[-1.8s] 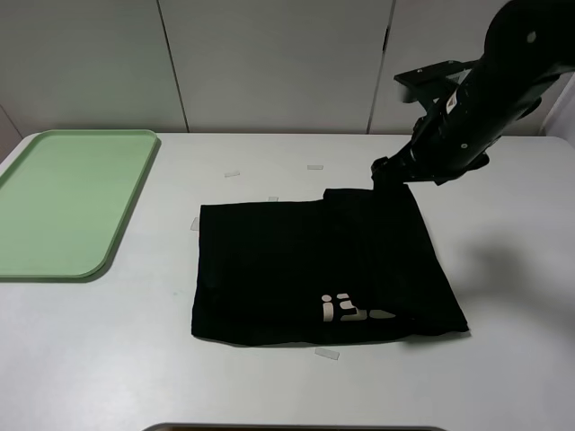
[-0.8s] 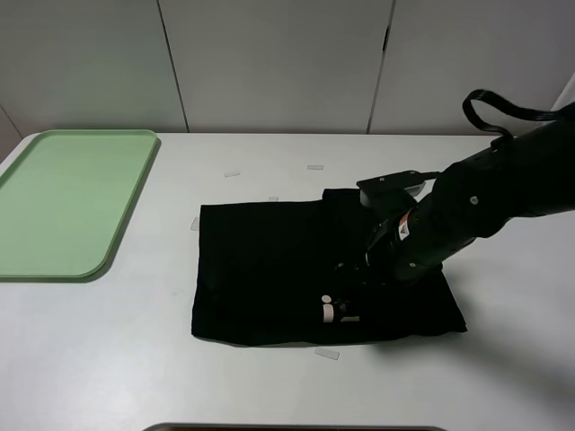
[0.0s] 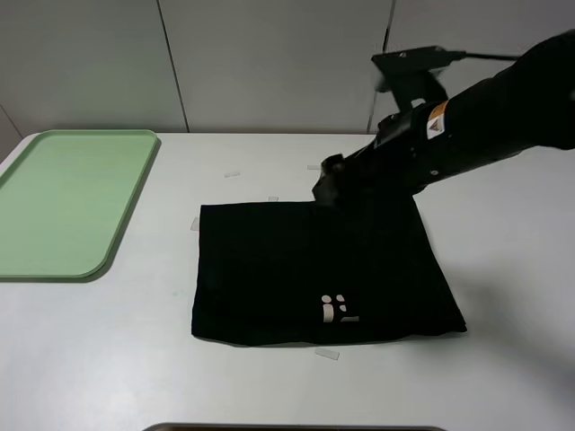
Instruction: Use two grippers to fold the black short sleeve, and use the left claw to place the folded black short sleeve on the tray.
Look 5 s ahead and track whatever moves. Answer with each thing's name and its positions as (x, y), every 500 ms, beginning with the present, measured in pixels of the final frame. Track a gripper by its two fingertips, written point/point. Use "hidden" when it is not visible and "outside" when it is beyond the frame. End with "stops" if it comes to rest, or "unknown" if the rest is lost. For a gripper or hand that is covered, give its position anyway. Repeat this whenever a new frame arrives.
left gripper: outside outside outside outside outside outside outside outside outside (147, 216)/(90, 246) (178, 240)/(123, 267)

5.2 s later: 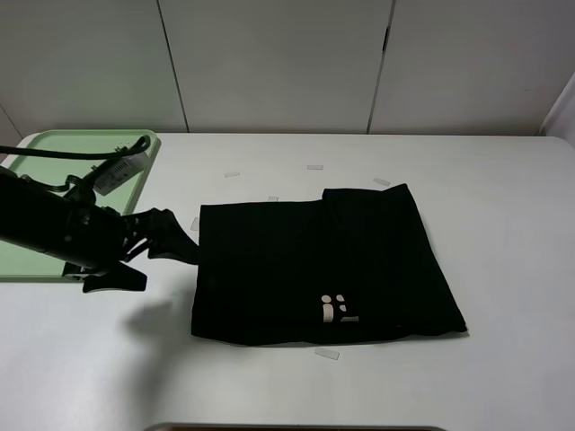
black short-sleeve shirt: (323, 270) (319, 271) (308, 272) (297, 274) (282, 276) (267, 279) (263, 280) (275, 281) (279, 283) (284, 284) (287, 285)
left gripper: (200, 258)/(146, 283) (214, 265)/(172, 286) (211, 252)/(188, 266) (209, 239)/(204, 246) (216, 234)/(213, 240) (224, 229)/(221, 234) (246, 232)/(243, 237) (286, 244)/(281, 249) (312, 236)/(302, 244) (338, 227)/(323, 239) (325, 201)/(312, 211)

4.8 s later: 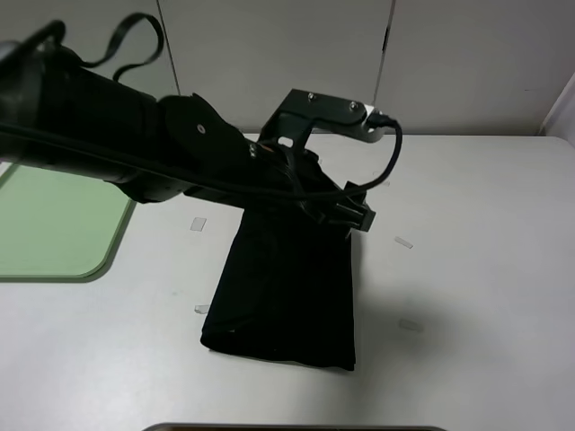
left gripper: (354, 222)/(336, 235) (281, 171)/(276, 175) (244, 170)/(240, 173) (269, 208)/(264, 212) (314, 214)/(309, 218) (339, 187)/(335, 191) (290, 204)/(284, 209) (298, 277)/(292, 281) (337, 322)/(331, 325) (316, 321)/(310, 325) (275, 312)/(269, 315)

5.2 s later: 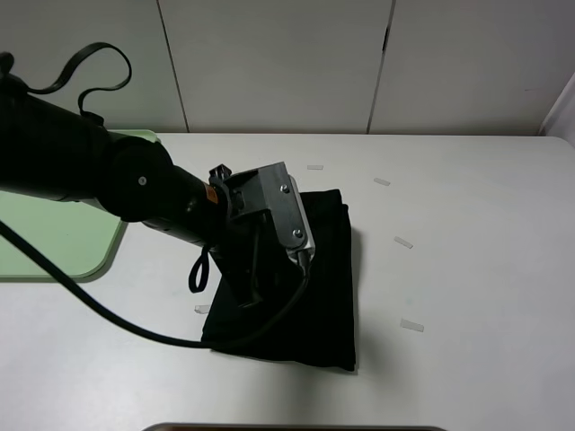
black short-sleeve shirt: (287, 283) (289, 284) (289, 285) (289, 285) (289, 285) (289, 285) (289, 285) (290, 283) (246, 265) (164, 233) (122, 214)
left gripper: (255, 307)/(250, 310) (281, 336)/(276, 338) (307, 341)/(302, 344) (318, 256)/(312, 262) (294, 210)/(264, 227) (269, 244)/(227, 260) (256, 269)/(228, 285) (269, 259)/(256, 273) (233, 240)/(227, 248) (156, 214)/(150, 219) (111, 201)/(106, 206)

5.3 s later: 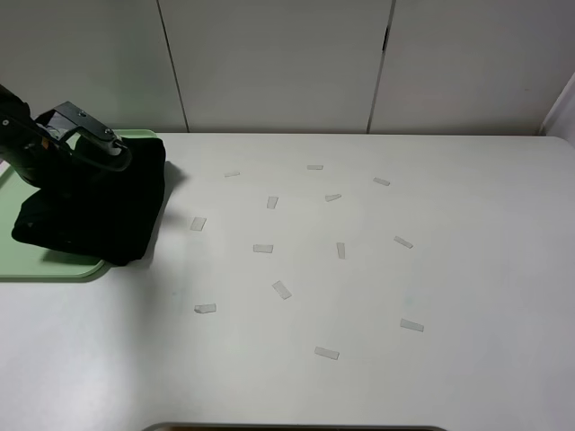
black short-sleeve shirt: (98, 203) (80, 199) (65, 201) stops
left gripper: (86, 193)/(81, 198) (68, 189)/(62, 195) (52, 184)/(40, 194) (50, 168)/(37, 179) (55, 205)/(48, 210) (70, 155)/(65, 160) (88, 85)/(83, 91) outside outside outside outside

